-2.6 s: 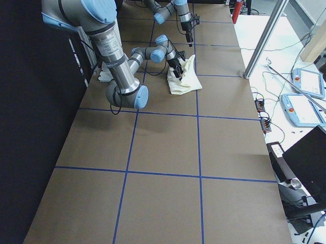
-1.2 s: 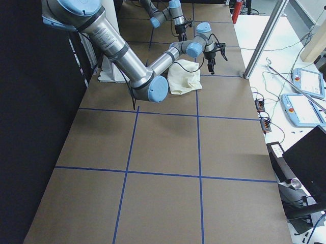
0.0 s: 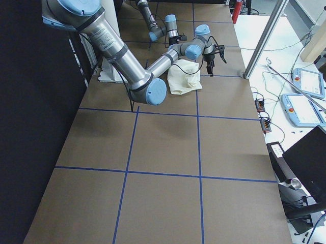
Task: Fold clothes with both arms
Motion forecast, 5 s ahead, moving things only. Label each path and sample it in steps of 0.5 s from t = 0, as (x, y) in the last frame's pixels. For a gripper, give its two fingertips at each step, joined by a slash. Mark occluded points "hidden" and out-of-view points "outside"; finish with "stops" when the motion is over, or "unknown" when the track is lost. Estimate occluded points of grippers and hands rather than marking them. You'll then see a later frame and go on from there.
robot's left gripper: (179, 62)/(174, 63) (176, 64)/(172, 64) (173, 63)/(171, 63) (171, 62)/(170, 62) (170, 62)/(170, 62) (170, 62)/(170, 61) (168, 57)/(168, 57) (167, 56)/(166, 56) (169, 55)/(164, 53) (171, 54)/(166, 53) (169, 58)/(165, 59)

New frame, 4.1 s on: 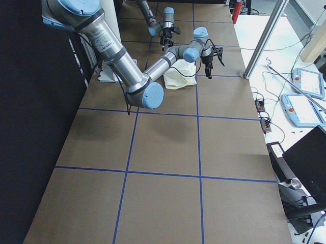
robot's left gripper: (170, 54)/(164, 52) (171, 54)/(167, 54) (169, 59)/(165, 60) (169, 59)/(165, 61) (167, 60)/(163, 62) (171, 54)/(167, 55) (182, 43)/(178, 44) stops
robot's right gripper: (212, 69)/(210, 78) (211, 70)/(210, 79) (211, 70)/(210, 79) (211, 70)/(210, 79) (211, 71)/(210, 80) (210, 68)/(208, 77) (202, 70)/(199, 76) (190, 70)/(188, 75) (187, 72)/(184, 77) stops

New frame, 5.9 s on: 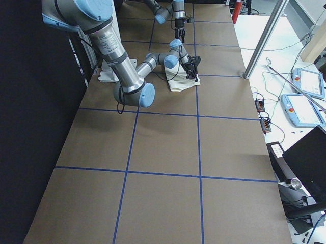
robot's right gripper: (197, 81)/(197, 82) (202, 78)/(201, 82) (197, 70)/(196, 79) (189, 75)/(189, 83) (189, 79)/(189, 86) (190, 77)/(190, 84) (196, 73)/(197, 81) (195, 77)/(196, 84) (190, 79)/(191, 86) (195, 77)/(196, 84) (206, 78)/(208, 87)

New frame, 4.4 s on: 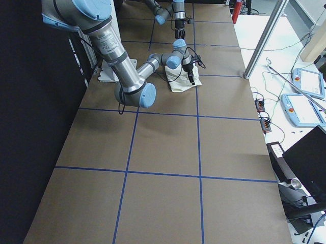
robot's left gripper: (183, 44)/(179, 45) (185, 43)/(180, 44) (195, 33)/(191, 37) (205, 17)/(200, 23) (209, 2)/(203, 8) outside/(203, 2) outside outside stops
robot's right gripper: (194, 77)/(194, 85) (205, 77)/(206, 85) (207, 88)/(211, 97) (204, 112)/(210, 123) (194, 135)/(197, 149) (186, 144)/(186, 160) (176, 154)/(174, 170) (171, 161)/(167, 177) (178, 159)/(174, 177) stops

